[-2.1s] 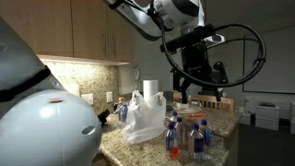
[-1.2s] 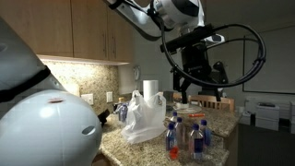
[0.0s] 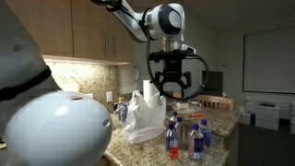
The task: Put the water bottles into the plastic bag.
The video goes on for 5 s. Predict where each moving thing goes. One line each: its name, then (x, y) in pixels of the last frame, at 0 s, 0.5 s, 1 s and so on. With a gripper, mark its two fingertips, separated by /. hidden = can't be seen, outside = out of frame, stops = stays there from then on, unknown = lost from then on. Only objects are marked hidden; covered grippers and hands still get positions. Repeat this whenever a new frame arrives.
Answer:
gripper: (182, 98)/(163, 96) (183, 98)/(164, 96) (187, 101)/(169, 100) (190, 116)/(172, 117) (179, 123)/(163, 123) (179, 130)/(164, 130) (175, 132)/(169, 132) (173, 132)/(172, 132) (178, 125)/(169, 125) (177, 123)/(168, 124) (176, 125)/(171, 125)

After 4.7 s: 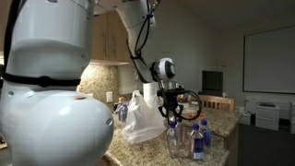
clear water bottle with blue cap: (173, 140) (173, 139) (171, 132) (161, 106) (148, 82) (140, 83) (141, 103) (142, 123) (143, 130) (143, 133) (144, 135)
gripper: (176, 124)/(169, 125) (177, 125)/(171, 125) (174, 117)/(168, 117) (169, 87)/(163, 88) (149, 63)/(144, 64) (145, 66)/(141, 66) (148, 73)/(144, 73) (153, 71)/(143, 71) (161, 67)/(149, 66) (176, 79)/(163, 77) (193, 101)/(179, 97)

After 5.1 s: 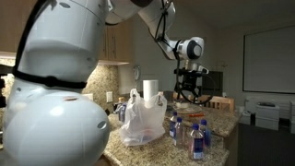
clear water bottle with blue cap: (179, 133) (179, 133) (178, 133) (175, 133) (172, 132) (172, 132) (174, 132) (172, 132) (172, 132) (173, 129) (172, 118)
gripper: (193, 103)/(179, 100) (188, 119)/(175, 114) (181, 121)/(174, 119) (180, 121)/(179, 121) (182, 121)/(177, 120) (182, 122)/(170, 119) (181, 117)/(167, 114) (179, 120)/(168, 118) (175, 122)/(170, 121) (176, 121)/(171, 120) (175, 110)/(170, 110)

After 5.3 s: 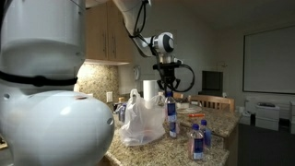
clear water bottle with blue cap: (170, 107) (152, 87) (144, 79) (147, 101) (149, 125) (153, 134) stops
gripper: (172, 96)/(167, 96) (152, 67)/(146, 68) (145, 67)/(141, 67) (148, 83)/(143, 82) (152, 81)/(142, 81) (157, 73)/(144, 73) (182, 75)/(166, 73) (198, 106)/(181, 101) (202, 122)/(186, 116) (204, 126)/(188, 120) (201, 130)/(191, 126)

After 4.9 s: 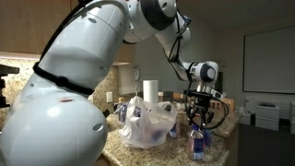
clear water bottle with blue cap: (196, 142) (195, 142) (193, 140) (183, 122) (170, 97) (159, 100) (148, 105) (145, 118) (144, 124) stops
gripper: (201, 130)/(190, 125) (198, 129)/(193, 127) (197, 128)/(192, 125) (189, 108)/(184, 106) (176, 82)/(171, 81) (163, 84)/(158, 83) (152, 94)/(148, 93) (151, 100)/(144, 97) (156, 93)/(146, 90) (174, 80)/(163, 77) (196, 90)/(182, 87)

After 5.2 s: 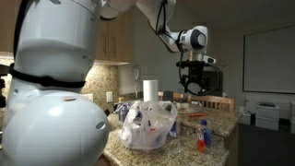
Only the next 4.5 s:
gripper: (201, 96)/(187, 93) (212, 109)/(197, 106) (214, 114)/(199, 110) (214, 115)/(199, 111) (212, 123)/(197, 119) (209, 125)/(201, 122) (208, 125)/(207, 124) (210, 125)/(204, 123) (212, 124)/(200, 120) (210, 125)/(199, 122)

